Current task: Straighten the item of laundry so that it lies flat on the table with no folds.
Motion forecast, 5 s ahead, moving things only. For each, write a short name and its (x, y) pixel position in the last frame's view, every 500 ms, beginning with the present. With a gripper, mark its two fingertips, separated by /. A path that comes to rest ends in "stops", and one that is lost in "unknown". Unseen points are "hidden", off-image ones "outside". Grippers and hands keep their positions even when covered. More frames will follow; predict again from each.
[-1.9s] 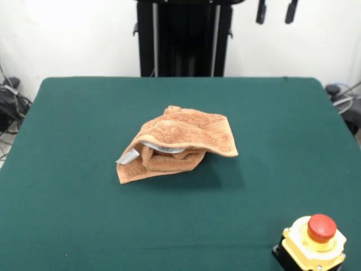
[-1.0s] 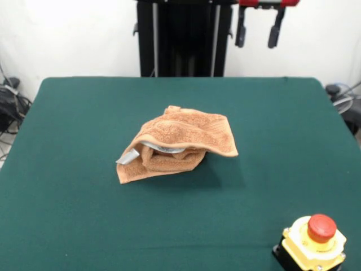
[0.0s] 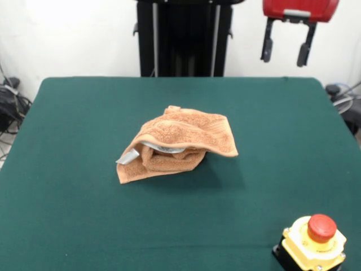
red two-finger gripper: (265, 60)/(301, 65) (253, 72)/(288, 79) (245, 88)/(280, 97) (243, 104)/(277, 115) (240, 115)/(272, 129) (228, 114)/(258, 132) (210, 107)/(239, 127) (197, 113)/(223, 134) (188, 124)/(212, 145) (177, 130)/(201, 151) (175, 132)/(198, 153)

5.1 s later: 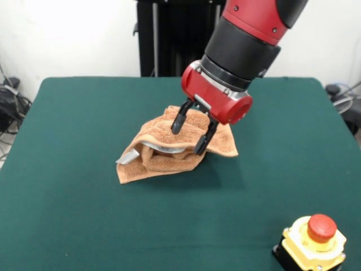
red two-finger gripper: (175, 133)/(198, 153) (176, 138)/(199, 159) (175, 144)/(197, 164) (175, 146)/(198, 167) (173, 138)/(194, 158) (171, 130)/(192, 150) (171, 133)/(192, 152) (174, 138)/(195, 157) (176, 143)/(197, 162) (178, 147)/(199, 165) (178, 150)/(195, 165)

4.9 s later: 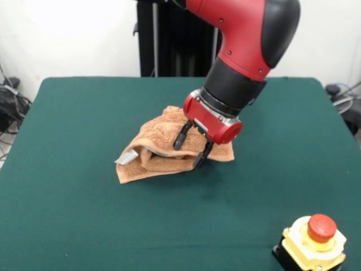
red two-finger gripper: (177, 148)/(196, 167) (183, 155)/(189, 160) (192, 154)/(198, 159) (212, 143)/(218, 148) (239, 121)/(246, 126) (231, 118)/(248, 131) (217, 121)/(241, 139) (204, 128)/(227, 146) (209, 137)/(235, 155) (221, 146)/(249, 163) (229, 155)/(257, 170)

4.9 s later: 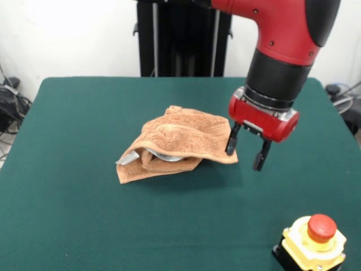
red two-finger gripper: (229, 154)/(257, 169) (231, 158)/(259, 172) (232, 159)/(261, 172) (233, 158)/(263, 170) (235, 158)/(265, 171) (236, 158)/(266, 171) (240, 159)/(270, 171) (240, 159)/(268, 170) (238, 155)/(267, 167) (235, 150)/(266, 163) (225, 151)/(255, 164)

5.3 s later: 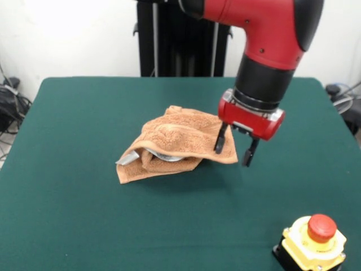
red two-finger gripper: (218, 152)/(246, 165) (201, 156)/(227, 169) (194, 158)/(217, 170) (199, 161)/(213, 169) (208, 162)/(214, 165) (225, 165)/(232, 169) (252, 176)/(259, 180) (261, 179)/(268, 182) (270, 177)/(278, 181) (277, 173)/(285, 177) (264, 164)/(272, 167)

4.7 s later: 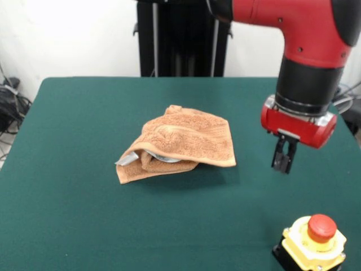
red two-finger gripper: (276, 168)/(284, 172) (256, 160)/(264, 164) (223, 152)/(231, 155) (191, 139)/(217, 152) (171, 132)/(198, 147) (157, 128)/(181, 143) (154, 131)/(178, 145) (156, 139)/(180, 152) (157, 147)/(181, 160) (164, 154)/(175, 160) (172, 155)/(178, 158)

